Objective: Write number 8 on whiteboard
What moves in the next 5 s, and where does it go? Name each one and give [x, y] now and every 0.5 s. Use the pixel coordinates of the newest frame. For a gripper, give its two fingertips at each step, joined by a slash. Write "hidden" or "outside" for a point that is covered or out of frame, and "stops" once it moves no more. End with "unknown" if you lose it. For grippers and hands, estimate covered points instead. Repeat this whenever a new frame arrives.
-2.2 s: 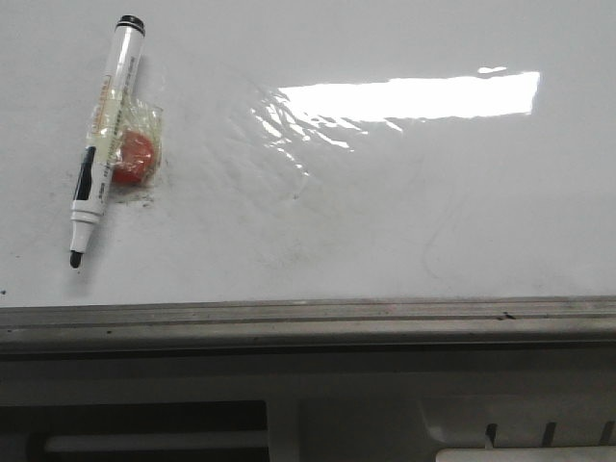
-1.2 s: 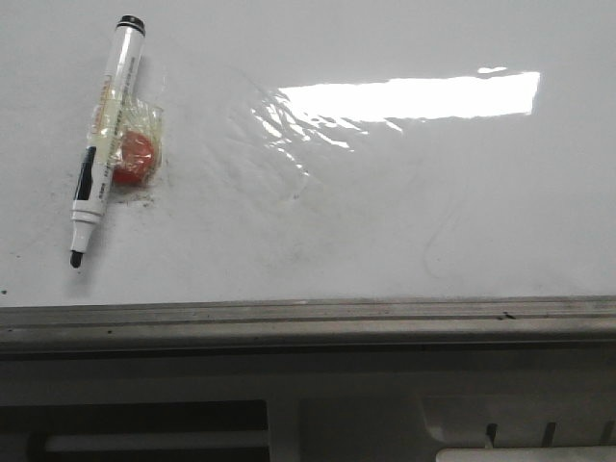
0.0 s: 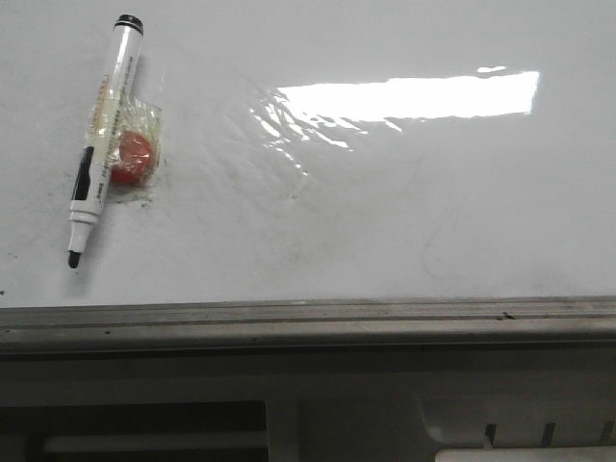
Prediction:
white marker with taped red magnet: [109, 141] [109, 141] [109, 141] [109, 141] [109, 141] [111, 141] [122, 139] [172, 114] [227, 79] [244, 85] [254, 90]
left gripper: outside outside outside outside outside [110, 186]/[75, 176] [134, 212]/[101, 198] [159, 211]/[130, 187] [201, 195]/[170, 157] [213, 207]/[183, 165] [219, 217]/[191, 171]
right gripper: outside outside outside outside outside outside outside outside outside [537, 27]/[589, 37] [372, 23]/[455, 39]

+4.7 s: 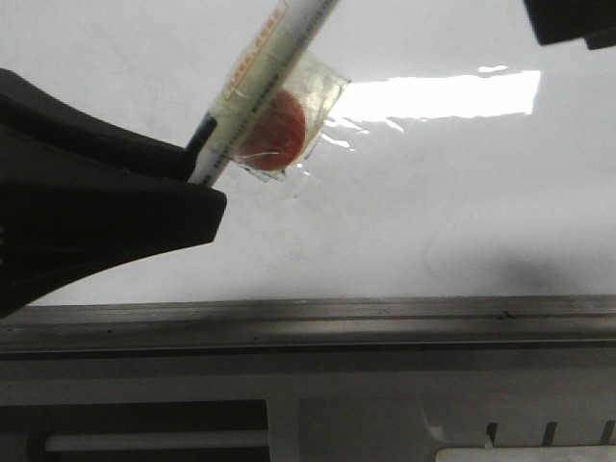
white marker with taped red magnet: [254, 90] [254, 90] [251, 108] [253, 116] [251, 113] [231, 69] [279, 12] [329, 11] [325, 64] [302, 84] [316, 27]
left gripper: [219, 217]/[191, 171] [219, 217]/[191, 171] [226, 229]/[199, 167] [143, 123]/[103, 81] outside outside outside outside outside outside outside
right gripper: [537, 27]/[589, 37] [261, 21]/[366, 40] [208, 50]/[305, 51] [209, 59]/[302, 55] [207, 55]/[301, 51] [195, 14]/[283, 14] outside outside [298, 35]/[362, 27] [274, 47]/[338, 40] outside

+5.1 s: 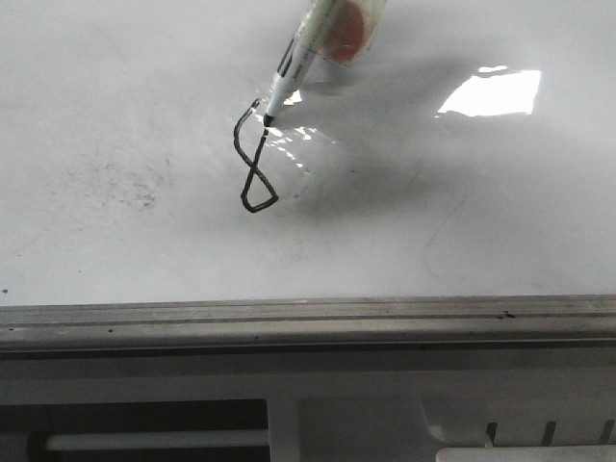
white marker with taped red magnet: [321, 13] [305, 0] [248, 45] [259, 58] [193, 53] [102, 54] [112, 150] [117, 162] stops
left gripper: outside outside [160, 136]/[115, 85] [247, 169]/[221, 142] [194, 147]/[166, 129] [122, 126]/[90, 114] [122, 221]/[90, 205] [130, 222]/[96, 212] [128, 188]/[84, 204] outside outside
right gripper: outside outside [207, 4]/[281, 0] [218, 18]/[296, 0] outside outside outside outside outside outside outside

